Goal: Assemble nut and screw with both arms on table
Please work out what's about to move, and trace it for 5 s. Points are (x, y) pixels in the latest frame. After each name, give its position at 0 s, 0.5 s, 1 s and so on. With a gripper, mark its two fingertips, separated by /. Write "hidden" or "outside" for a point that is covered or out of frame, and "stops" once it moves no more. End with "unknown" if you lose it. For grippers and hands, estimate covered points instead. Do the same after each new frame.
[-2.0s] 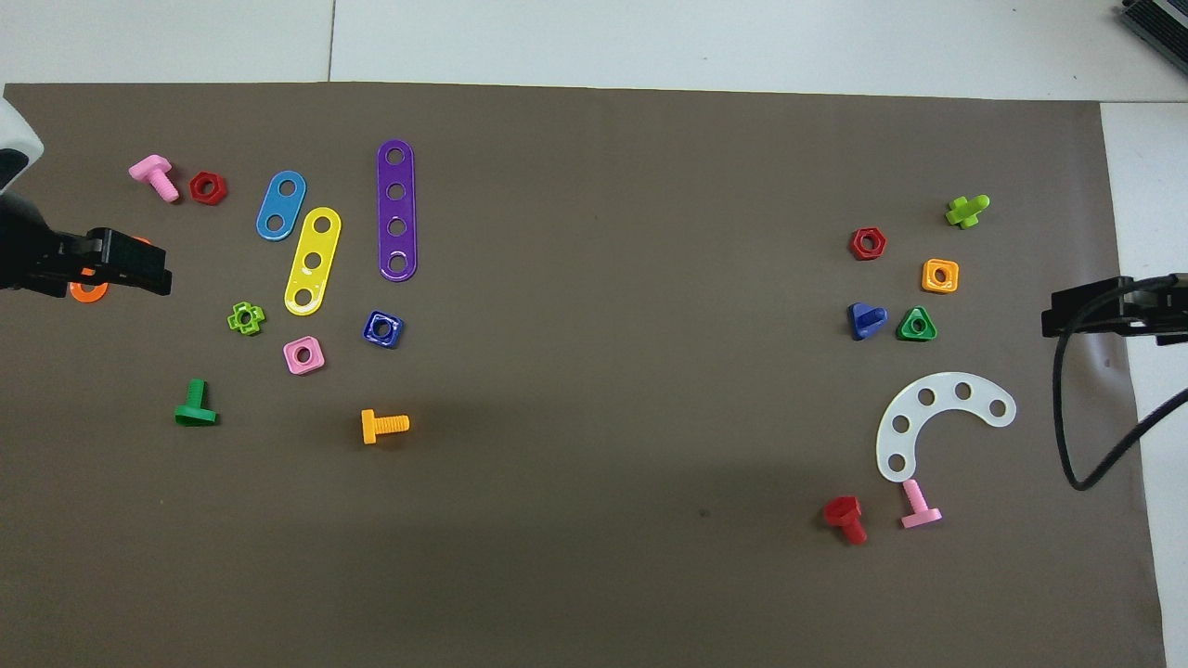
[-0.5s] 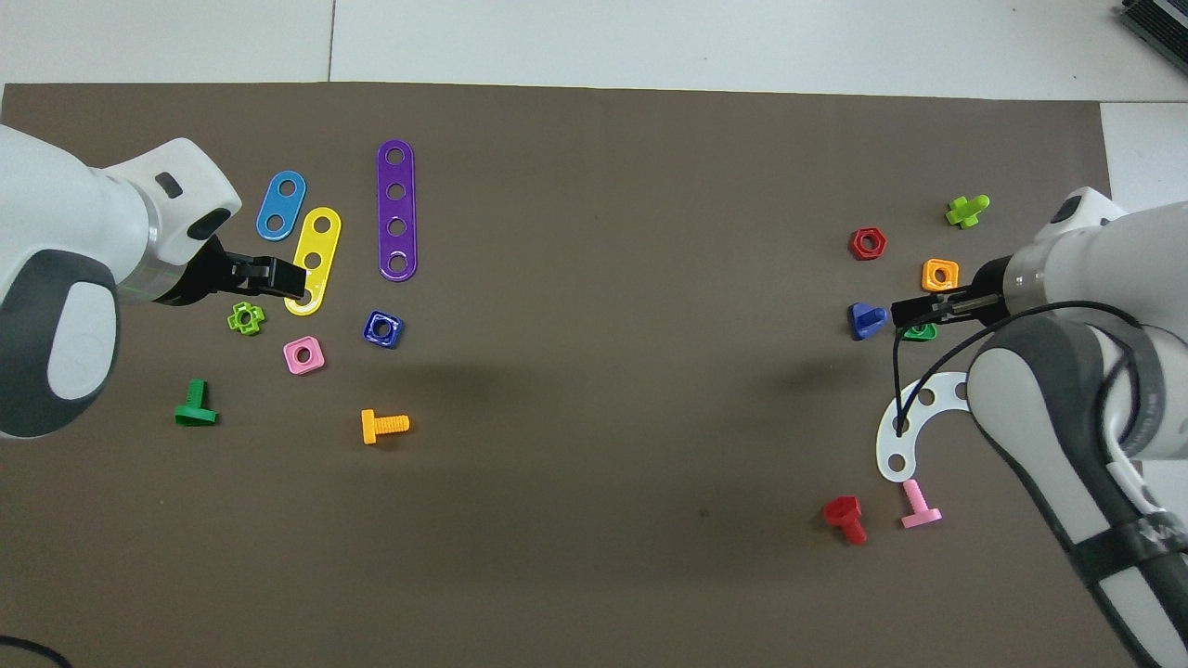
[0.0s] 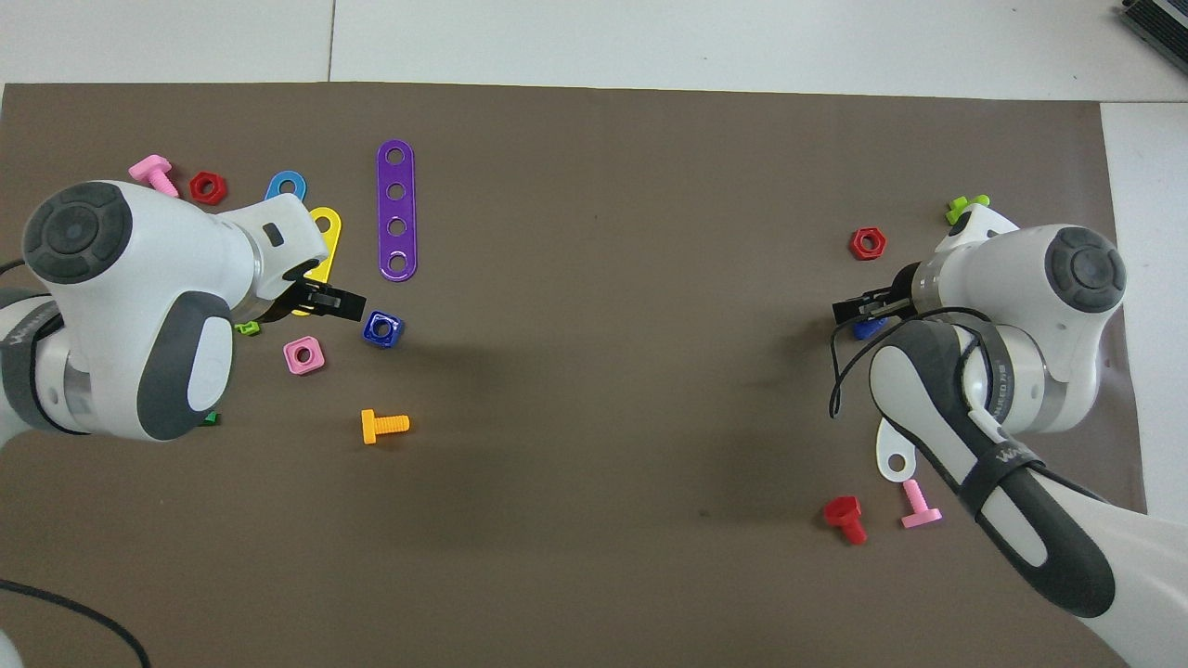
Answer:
blue square nut: (382, 328) (382, 328) (382, 328) (382, 328) (382, 328) (382, 328) (382, 328) (375, 328) (375, 303) (432, 288) (530, 299)
blue triangular-head screw: (867, 321) (867, 321) (867, 321) (867, 321) (865, 319) (812, 277) (676, 280) hidden hidden (590, 336) (590, 336)
robot's left gripper: (352, 306)/(291, 291) (378, 319)/(333, 305) (406, 326)/(362, 311) (402, 327)/(357, 309) (404, 330)/(362, 312) (395, 327)/(367, 314) (394, 327)/(366, 314) (390, 317)/(360, 312) (400, 288)/(367, 289) (457, 272)/(423, 278) (549, 287)/(515, 294)
robot's right gripper: (897, 294)/(842, 310) (883, 310)/(845, 320) (880, 313)/(853, 320) (880, 315)/(856, 322) (875, 317)/(863, 321) (828, 271)/(813, 271) (671, 288)/(657, 287) (611, 323)/(597, 322) (613, 330)/(579, 326) (793, 261)/(716, 248) (1023, 268)/(930, 256)

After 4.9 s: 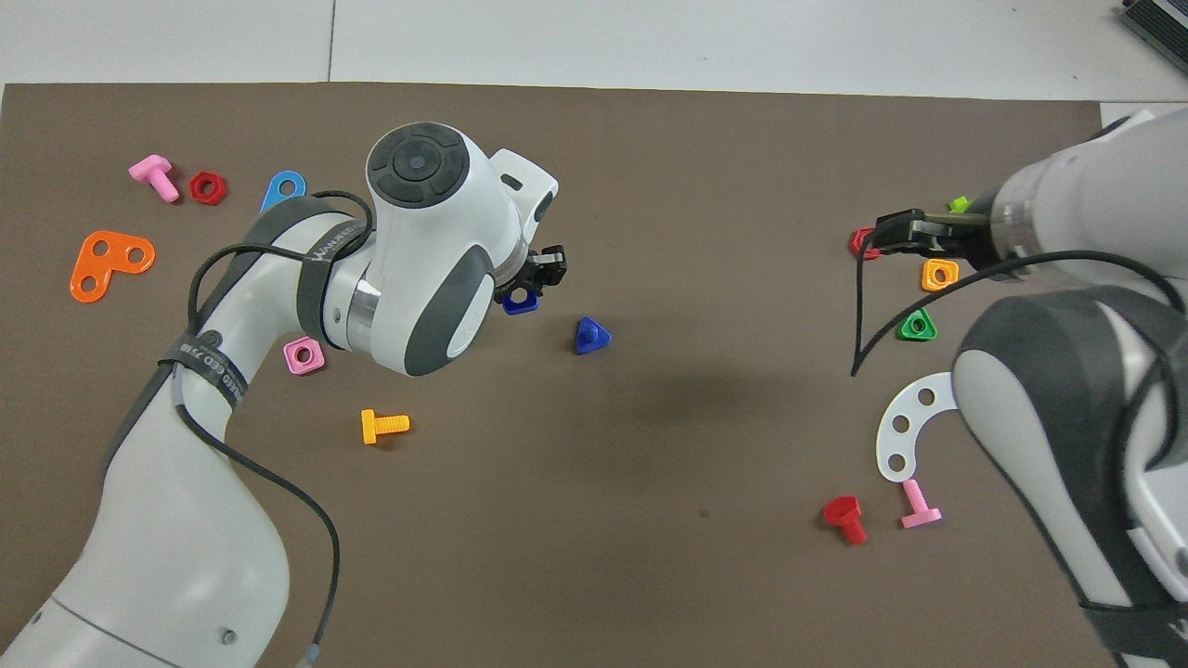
blue square nut: (520, 297) (569, 307) (586, 317) (592, 329) stops
robot's left gripper: (536, 284)/(502, 291) (584, 295)/(551, 302) (600, 310)/(567, 315) (605, 323)/(572, 328) (607, 323)/(574, 328) (607, 322)/(575, 328) (603, 324)/(571, 329) (616, 316)/(557, 325) (553, 254)/(495, 269) (354, 214)/(285, 226) (233, 251)/(159, 261)
robot's right gripper: (980, 257)/(890, 245) (1180, 313)/(1071, 297) (1171, 316)/(1062, 303) (1171, 316)/(1062, 304) (1171, 317)/(1061, 304) (1170, 317)/(1061, 304) (1170, 317)/(1061, 304) (1170, 317)/(1061, 304) (1159, 321)/(1052, 308) stops

